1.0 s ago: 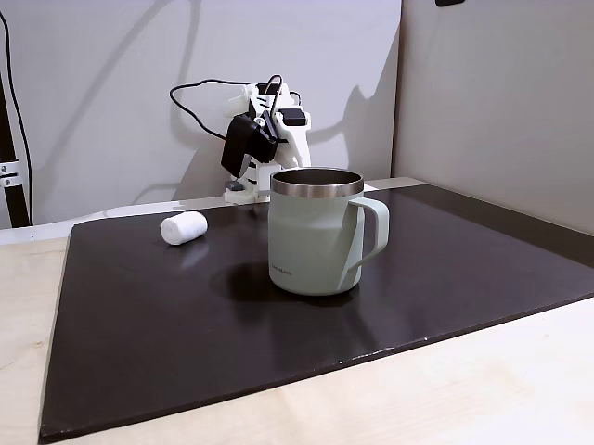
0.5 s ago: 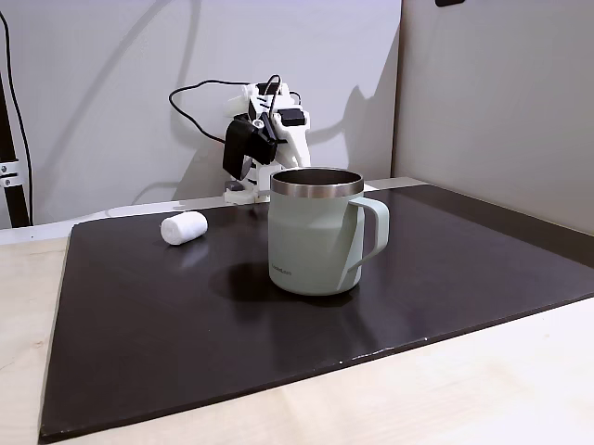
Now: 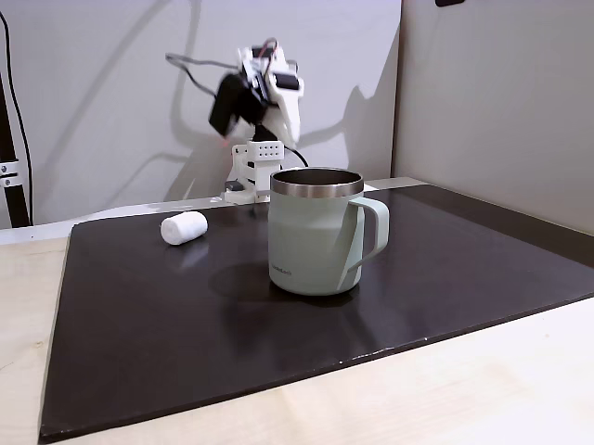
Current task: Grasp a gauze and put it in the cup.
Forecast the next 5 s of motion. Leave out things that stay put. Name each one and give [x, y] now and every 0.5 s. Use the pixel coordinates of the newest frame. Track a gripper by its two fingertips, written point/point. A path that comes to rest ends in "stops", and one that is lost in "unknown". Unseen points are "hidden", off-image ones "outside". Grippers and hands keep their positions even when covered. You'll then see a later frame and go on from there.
white gauze roll: [184, 227] [184, 227] [184, 227] [184, 227] [184, 227] [184, 227] [169, 217] [172, 129] [227, 64] [294, 95] [305, 140]
white robot gripper: [289, 147]/[295, 145] [238, 105]/[246, 102] [187, 141]/[221, 134] [171, 177]/[208, 177] [168, 221]/[200, 224] [173, 233]/[202, 239] [163, 227]/[179, 229] [170, 146]/[181, 149] [225, 82]/[235, 81] [296, 118]/[308, 119] [306, 159]/[319, 158]

